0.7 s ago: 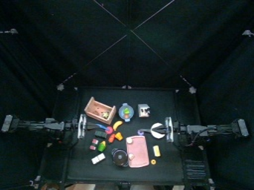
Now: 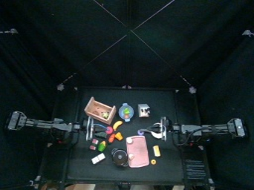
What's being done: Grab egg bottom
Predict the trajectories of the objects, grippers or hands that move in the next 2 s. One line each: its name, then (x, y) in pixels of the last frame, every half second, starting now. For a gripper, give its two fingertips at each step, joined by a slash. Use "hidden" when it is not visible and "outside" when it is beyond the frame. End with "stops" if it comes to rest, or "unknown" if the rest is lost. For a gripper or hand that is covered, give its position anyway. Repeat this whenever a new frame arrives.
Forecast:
robot's left gripper: (105, 131)/(105, 131) (109, 134)/(109, 134) (111, 138)/(111, 138) stops
robot's right gripper: (149, 129)/(149, 129) (140, 134)/(140, 134) (133, 141)/(133, 137) (130, 146)/(130, 137) (129, 147)/(128, 138)

